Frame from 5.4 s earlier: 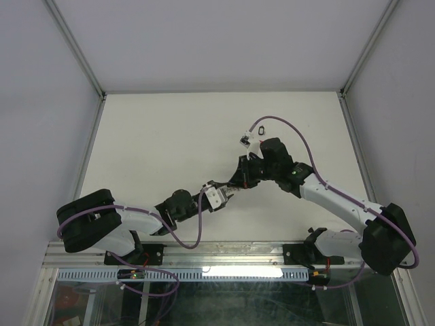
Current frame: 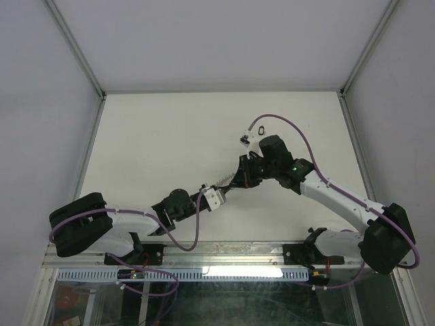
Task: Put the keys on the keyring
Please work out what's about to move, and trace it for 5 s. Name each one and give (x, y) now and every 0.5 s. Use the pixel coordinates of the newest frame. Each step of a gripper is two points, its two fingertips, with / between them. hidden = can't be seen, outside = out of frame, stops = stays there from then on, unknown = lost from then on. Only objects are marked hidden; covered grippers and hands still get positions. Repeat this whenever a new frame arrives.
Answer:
large metal keyring with small loops: (228, 181) (228, 183) (229, 186) (229, 188) (229, 191) (230, 193) (230, 195) (231, 198) (231, 200) (232, 203) (232, 205)
red-headed silver key: (246, 183) (245, 187) (245, 190) (244, 194) (243, 198) (242, 201) (241, 205) (241, 208) (240, 212) (239, 215) (238, 219)
robot's left gripper: (230, 187)/(231, 188) (229, 184)/(232, 189) (230, 185)/(232, 188) (231, 187)/(231, 188) (229, 183)/(234, 192) (230, 187)/(233, 196) (230, 192)/(233, 201) (234, 191)/(236, 200) (237, 198)/(238, 204) (239, 201)/(239, 202) (238, 200)/(238, 200)
robot's right gripper: (230, 185)/(230, 185) (230, 185)/(230, 185) (229, 184)/(229, 184) (230, 185)/(230, 185) (232, 185)/(232, 185) (235, 185)/(235, 185) (242, 189)/(242, 189) (241, 198)/(241, 198) (239, 201)/(239, 201) (237, 201)/(237, 201) (236, 202)/(236, 197)

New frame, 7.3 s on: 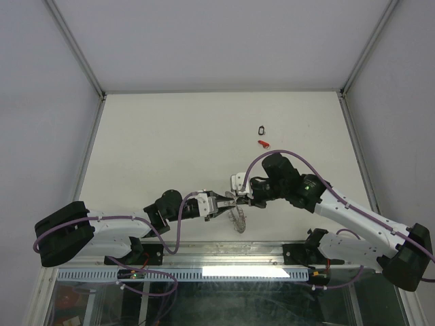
large metal keyring with small loops: (236, 212) (237, 210) (237, 207) (238, 205) (239, 203) (240, 200) (243, 198) (245, 198) (244, 197) stops
robot's left gripper: (234, 200)/(235, 205) (235, 200)/(236, 204) (235, 202)/(236, 204) (235, 202)/(235, 203) (232, 199)/(233, 199) (235, 193)/(236, 194) stops
robot's right gripper: (236, 202)/(236, 202) (236, 203)/(236, 203) (235, 203)/(235, 203) (233, 205)/(233, 199) (226, 171)/(233, 161) (258, 138)/(267, 140) (270, 146)/(277, 149) (272, 146)/(275, 147) (268, 144)/(271, 145) (268, 147)/(268, 147) (269, 143)/(269, 143)

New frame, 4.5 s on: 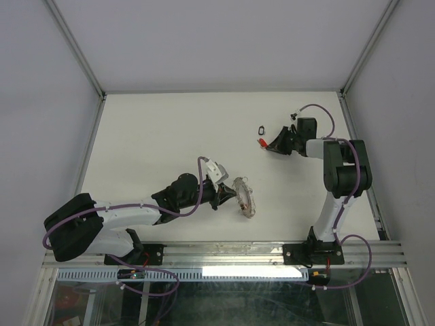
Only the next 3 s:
large metal keyring with small loops: (244, 197) (241, 197) (237, 198) (235, 196) (235, 193) (240, 203) (244, 215)
red-tagged key: (262, 143) (263, 146) (265, 147) (257, 159) (247, 170) (248, 169) (249, 166)
red-headed silver key: (244, 207) (243, 209) hidden hidden hidden hidden (248, 222)
robot's left gripper: (236, 193)/(236, 193) (236, 192)/(236, 193) (235, 193)/(235, 193) (236, 187)/(236, 188) (236, 186)/(236, 186) (236, 187)/(236, 187) (227, 183)/(227, 184)
robot's right gripper: (268, 147)/(268, 147) (269, 143)/(269, 143) (271, 141)/(271, 141) (260, 150)/(260, 150) (250, 163)/(250, 163) (249, 166)/(249, 166) (254, 155)/(254, 155)

